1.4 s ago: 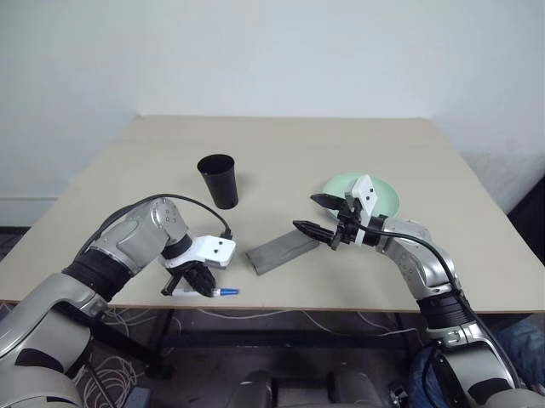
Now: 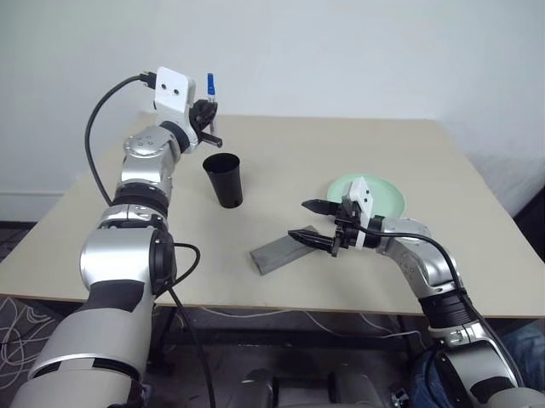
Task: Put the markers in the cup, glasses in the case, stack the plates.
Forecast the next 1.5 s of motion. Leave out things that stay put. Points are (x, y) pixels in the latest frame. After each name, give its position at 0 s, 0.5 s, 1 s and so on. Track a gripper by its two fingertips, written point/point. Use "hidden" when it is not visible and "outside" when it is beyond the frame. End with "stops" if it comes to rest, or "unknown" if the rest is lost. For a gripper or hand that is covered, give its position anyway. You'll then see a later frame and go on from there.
white marker with blue cap: (212, 104) (228, 147) (225, 170) (221, 177)
left gripper: (215, 105)/(209, 103) (227, 128)/(210, 127) (224, 133)/(200, 130) (203, 133)/(175, 127)

